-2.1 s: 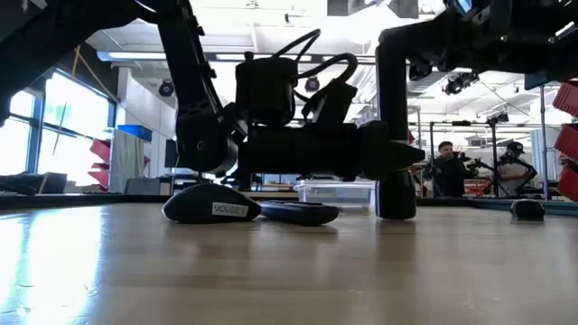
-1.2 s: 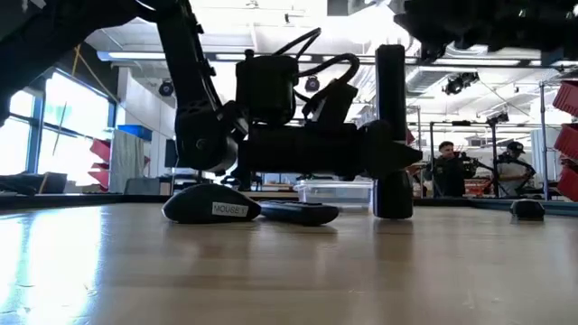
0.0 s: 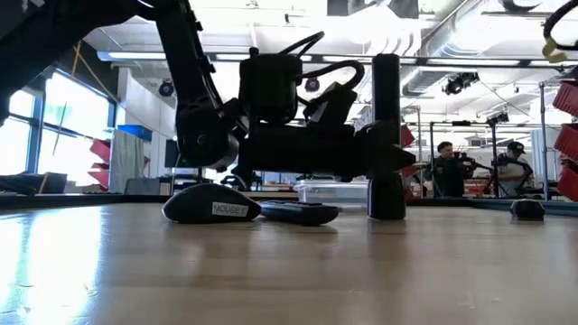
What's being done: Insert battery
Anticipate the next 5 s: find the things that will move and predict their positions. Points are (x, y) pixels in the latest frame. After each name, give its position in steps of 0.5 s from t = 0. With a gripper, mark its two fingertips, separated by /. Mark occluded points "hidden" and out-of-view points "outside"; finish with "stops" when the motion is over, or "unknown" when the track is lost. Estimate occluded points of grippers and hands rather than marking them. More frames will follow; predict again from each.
battery: hidden hidden hidden hidden (436, 60) (398, 49) (384, 39) (387, 28) (384, 21) (382, 20) (377, 19)
left gripper: (415, 158)/(406, 162) (415, 158)/(406, 162) (414, 158)/(405, 162) (413, 158)/(404, 162) (414, 157)/(405, 161) (414, 157)/(405, 161) (417, 166)/(404, 167) (419, 174)/(401, 174) (413, 156)/(392, 161) (400, 148)/(376, 153) (379, 119)/(355, 124)
right gripper: outside outside outside outside (439, 54)/(445, 58) (401, 44)/(405, 50) (388, 34)/(391, 41) (389, 22)/(393, 31) (386, 16)/(391, 25) (384, 16)/(389, 24) (379, 14)/(384, 24)

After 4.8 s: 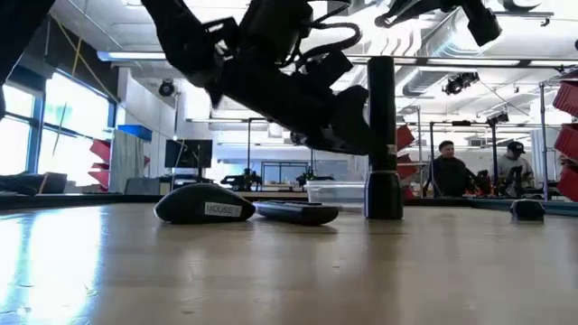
battery: (381, 20) (371, 18) (359, 7) (359, 7) (360, 7) (361, 6) (368, 22) (374, 38) (382, 44) (391, 50) (384, 53)
left gripper: (388, 148)/(365, 152) (364, 75)/(341, 82) (357, 49)/(324, 56) (360, 40)/(329, 48) (363, 31)/(333, 40) (367, 23)/(338, 32) (378, 30)/(357, 37) (388, 37)/(377, 41) (401, 36)/(389, 42) (414, 35)/(402, 42) (406, 39)/(397, 46)
right gripper: (383, 15)/(388, 24) (373, 13)/(378, 22) (360, 3)/(363, 13) (362, 2)/(364, 11) (363, 1)/(365, 10) (365, 0)/(366, 8) outside outside outside (424, 40)/(426, 45) (423, 42)/(425, 47)

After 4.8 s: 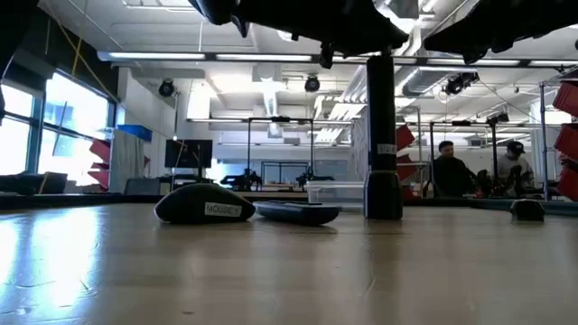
battery: (386, 51) (382, 54) (381, 54) (382, 53) (381, 54) (380, 52) (380, 51) (379, 51) (379, 51) (376, 50) (372, 50)
left gripper: (408, 37)/(398, 44) (404, 42)/(395, 49) (402, 43)/(393, 49) (403, 42)/(394, 48) (400, 45)/(391, 50) (398, 43)/(390, 49) (396, 42)/(388, 48) (395, 42)/(387, 48) (395, 42)/(387, 48) (395, 42)/(387, 48) (396, 37)/(383, 45)
right gripper: (423, 42)/(425, 47) (423, 42)/(425, 48) (423, 42)/(425, 48) (423, 42)/(425, 48) (420, 44)/(423, 50) (412, 50)/(415, 55) (404, 55)/(407, 60) (393, 54)/(396, 60) (379, 44)/(382, 51) (374, 46)/(377, 53) (374, 47)/(377, 54)

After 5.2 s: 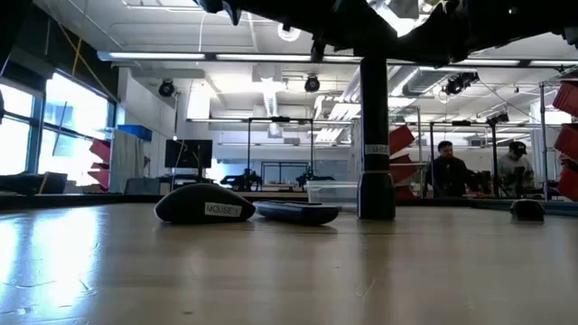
left gripper: (397, 33)/(380, 42) (369, 4)/(353, 11) outside outside outside outside outside outside outside outside outside

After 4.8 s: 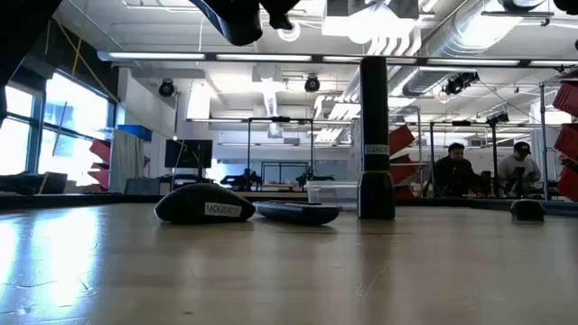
battery: hidden hidden hidden (392, 25) (383, 34) (374, 43) (373, 47) (372, 48) (372, 48) hidden hidden
left gripper: outside outside outside (399, 9)/(393, 18) (391, 19)/(385, 27) (383, 29)/(377, 36) (382, 32)/(375, 39) (381, 33)/(375, 41) (381, 34)/(373, 42) (379, 37)/(367, 45) (374, 26)/(361, 34)
right gripper: outside outside outside (418, 47)/(418, 56) (419, 66)/(420, 74) (421, 85)/(423, 92) (421, 85)/(423, 92) (421, 85)/(423, 92) (421, 85)/(423, 92) (423, 84)/(425, 92) (434, 82)/(437, 90)

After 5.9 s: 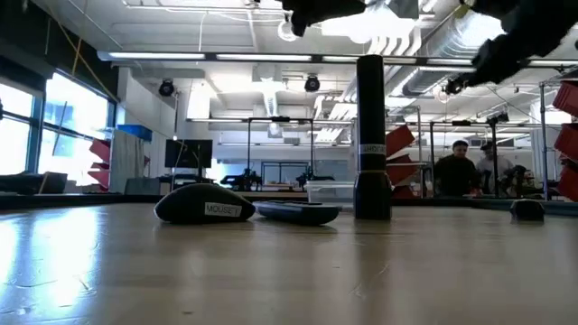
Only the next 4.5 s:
clear plastic container: hidden hidden hidden hidden (553, 200) (568, 200) (571, 200) stops
left gripper: (366, 6)/(352, 13) (348, 25)/(337, 36) (331, 43)/(321, 58) (322, 55)/(312, 73) (322, 58)/(314, 76) stops

